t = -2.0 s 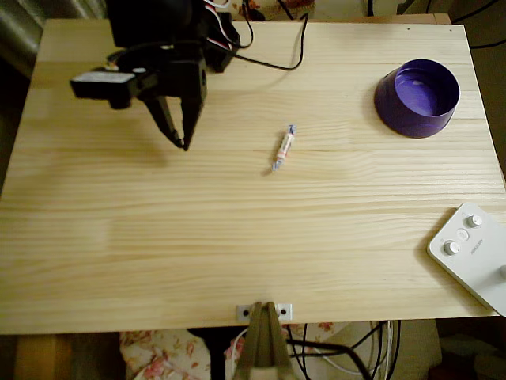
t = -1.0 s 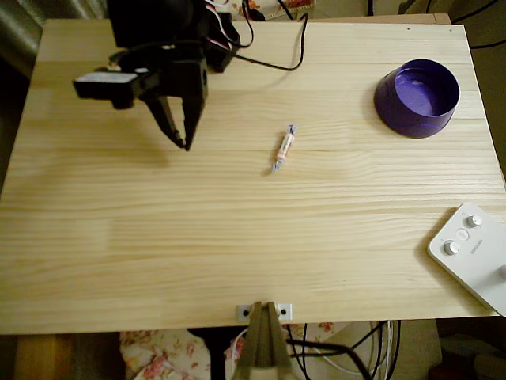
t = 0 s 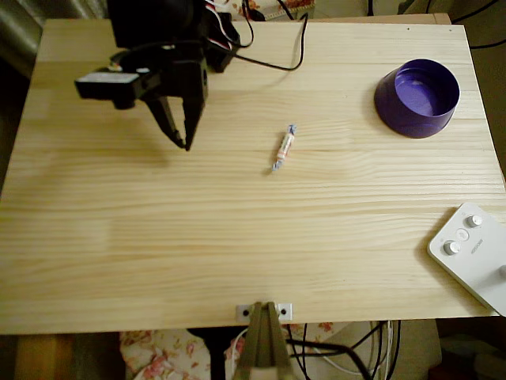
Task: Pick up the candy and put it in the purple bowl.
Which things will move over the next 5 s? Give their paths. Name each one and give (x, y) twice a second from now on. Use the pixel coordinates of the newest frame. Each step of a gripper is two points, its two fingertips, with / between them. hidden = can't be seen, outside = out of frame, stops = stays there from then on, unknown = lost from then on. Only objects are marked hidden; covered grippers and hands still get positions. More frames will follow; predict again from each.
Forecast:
gripper: (187, 150)/(187, 150) (192, 149)/(192, 149) (200, 134)/(200, 134) (221, 119)/(221, 119) (246, 115)/(246, 115) (260, 119)/(260, 119) (291, 127)/(291, 127) (289, 124)/(280, 119) (302, 144)/(286, 137) (295, 149)/(278, 142) (294, 149)/(279, 142)

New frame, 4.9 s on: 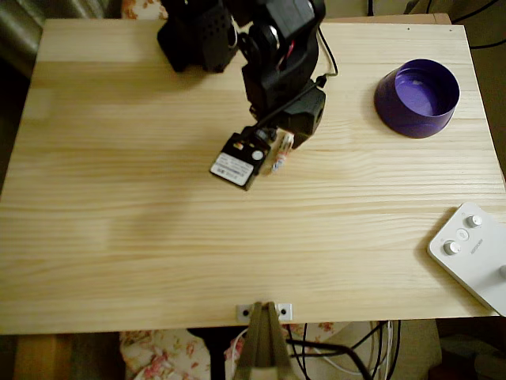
wrapped candy: (285, 147) (287, 148) (297, 139) (352, 92) hidden (434, 74) (446, 67) (432, 82) (418, 94) stops
gripper: (293, 149)/(278, 141) (293, 152)/(286, 148) (296, 148)/(289, 146) (349, 95)/(340, 100) outside/(463, 7) (433, 76)/(427, 83) (448, 67)/(443, 75) (456, 65)/(442, 87) (430, 80)/(430, 80) (282, 143)/(282, 143) (199, 151)/(199, 151)

